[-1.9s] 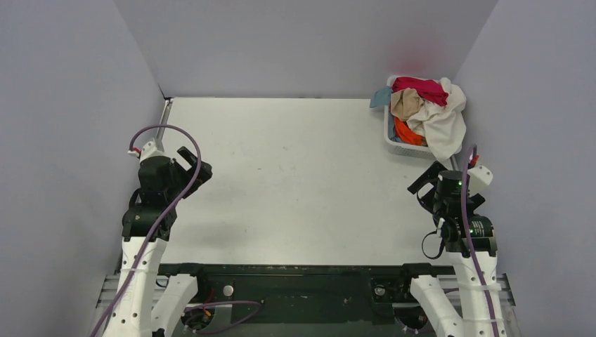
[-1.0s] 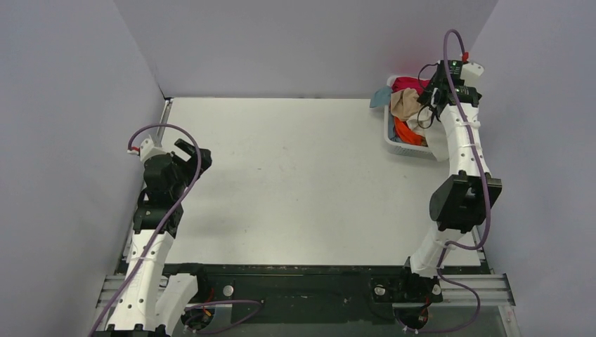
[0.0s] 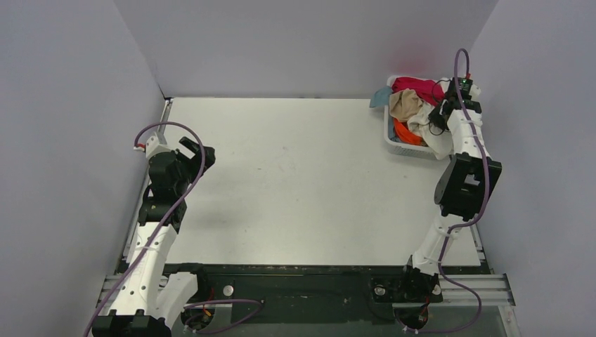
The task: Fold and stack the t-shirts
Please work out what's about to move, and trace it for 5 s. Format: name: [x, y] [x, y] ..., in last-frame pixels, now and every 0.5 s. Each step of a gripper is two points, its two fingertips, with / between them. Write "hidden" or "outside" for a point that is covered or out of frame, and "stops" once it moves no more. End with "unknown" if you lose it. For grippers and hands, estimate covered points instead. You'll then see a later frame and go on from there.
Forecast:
cream t-shirt: [441, 121] [441, 119] [454, 115] [524, 135] [424, 116] [341, 121] [330, 161] [323, 189] [323, 189] [320, 189] [303, 185]
robot's left gripper: [193, 165]/[211, 148] [196, 165]/[214, 148] [195, 163]/[213, 147] [195, 165]/[213, 148] [198, 170]/[216, 153] [189, 183]/[209, 165] [202, 190]/[221, 173] [244, 217]/[266, 208] [253, 212]/[271, 208] [264, 206]/[265, 206] [222, 149]/[222, 149]
robot's right gripper: [434, 119]/[434, 119] [468, 98]/[468, 98] [521, 55]/[521, 55] outside [438, 22]/[438, 22] [326, 76]/[326, 76] [370, 169]/[397, 177] [365, 204]/[390, 213] [353, 225]/[376, 232] [361, 226]/[361, 226] [383, 176]/[383, 176]

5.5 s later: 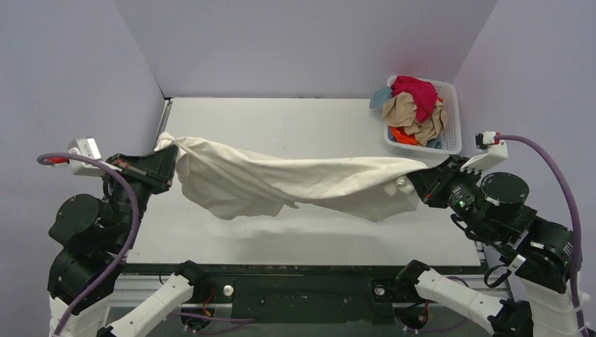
cream t-shirt: [287, 182] [293, 190] [289, 193] [287, 194] [287, 194] [287, 194] [287, 194] [287, 194] [288, 192] [290, 191] [300, 174]
robot's left gripper: [175, 143]/[175, 143] [203, 128]/[203, 128] [216, 138]/[237, 128] [232, 215]/[255, 205] [238, 241]/[257, 231] [248, 236]/[248, 236] [243, 233]/[243, 233] [240, 233]/[240, 233] [238, 227]/[238, 227] [229, 176]/[229, 176] [169, 119]/[169, 119]
robot's right gripper: [398, 160]/[398, 160] [391, 163]/[391, 163] [367, 146]/[392, 152] [352, 186]/[378, 188] [333, 184]/[357, 182] [331, 177]/[349, 176] [333, 177]/[347, 176] [344, 182]/[348, 181] [349, 181]/[349, 181] [370, 156]/[370, 156] [412, 118]/[412, 118]

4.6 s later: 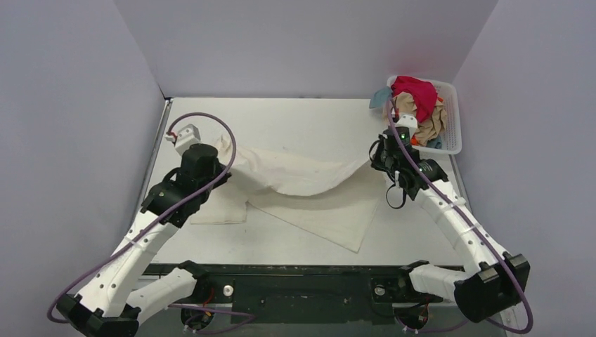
cream t-shirt: [291, 191] [303, 170] [259, 192] [281, 208] [300, 212] [299, 201] [298, 195] stops
robot's left gripper: [223, 166]/[223, 166] [153, 111]/[153, 111] [23, 77]/[23, 77] [145, 66]/[145, 66] [216, 123]/[216, 123] [227, 114]/[227, 114] [222, 108]/[239, 104] [216, 127]/[235, 118] [241, 140]/[259, 128] [248, 147]/[265, 135] [253, 137]/[269, 125]
robot's right gripper: [374, 152]/[374, 152] [426, 113]/[426, 113] [491, 109]/[491, 109] [445, 114]/[445, 114] [386, 136]/[386, 136] [368, 125]/[368, 125] [364, 114]/[372, 117] [348, 124]/[371, 130] [341, 160]/[363, 167] [336, 171]/[358, 177] [337, 170]/[358, 176]

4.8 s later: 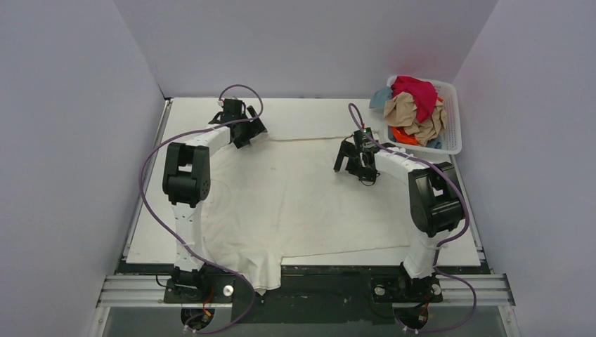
robot's left gripper: [250, 141]/[266, 129] [264, 117]/[278, 104] [264, 113]/[280, 102] [248, 129]/[266, 117] [256, 132]/[272, 120] [275, 99]/[289, 90] [256, 114]/[275, 106] [256, 134]/[273, 124] [261, 122]/[277, 111] [274, 104]/[287, 92] [250, 100]/[270, 89]

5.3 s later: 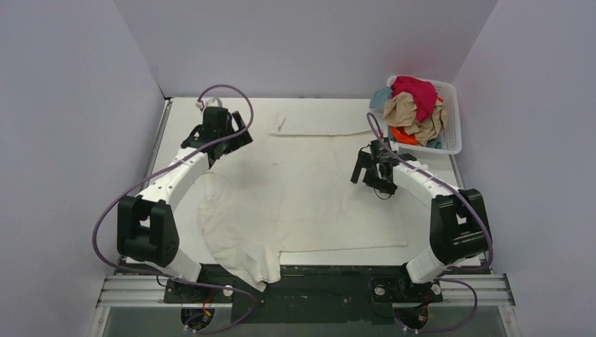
cream t-shirt: [296, 191] [295, 189] [285, 180] [281, 178] stops
robot's left gripper: [227, 148]/[249, 137] [213, 181]/[232, 167] [203, 159]/[220, 144] [219, 149]/[239, 137] [264, 181]/[286, 174] [263, 186]/[285, 180] [263, 185]/[285, 180] [233, 197]/[256, 184] [214, 256]/[228, 242] [225, 274]/[237, 265] [235, 262]/[235, 262]
robot's right gripper: [355, 181]/[377, 188] [355, 190]/[377, 197] [347, 177]/[368, 183] [324, 125]/[344, 132] [311, 120]/[328, 129] [313, 104]/[328, 116] [328, 89]/[340, 103] [331, 129]/[352, 139] [344, 187]/[367, 194] [346, 189]/[369, 196] [358, 202]/[381, 210]

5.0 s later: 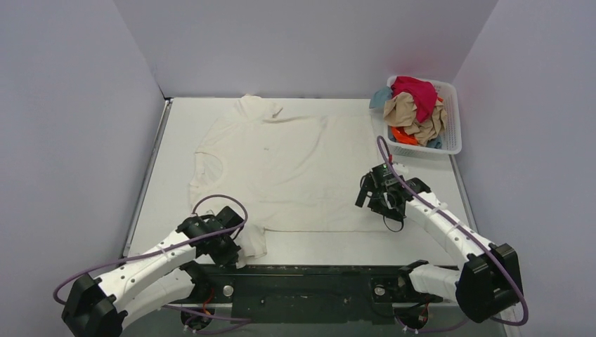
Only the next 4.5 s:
cream t-shirt: [281, 175] [281, 175] [281, 174] [282, 170] [282, 164] [283, 156] [283, 153] [283, 153] [283, 153] [281, 163]
robot's left gripper: [236, 260]/[236, 260] [235, 251]/[235, 251] [236, 240]/[236, 240] [234, 207]/[234, 207] [223, 179]/[223, 179] [226, 149]/[226, 149] [227, 133]/[227, 133] [212, 131]/[231, 121] [217, 177]/[236, 165] [217, 189]/[233, 174]
robot's right gripper: [359, 204]/[381, 212] [372, 227]/[384, 233] [378, 224]/[378, 224] [372, 203]/[372, 203] [372, 185]/[372, 185] [374, 171]/[374, 171] [375, 165]/[375, 165] [369, 155]/[384, 164] [348, 165]/[365, 173] [344, 176]/[361, 184]

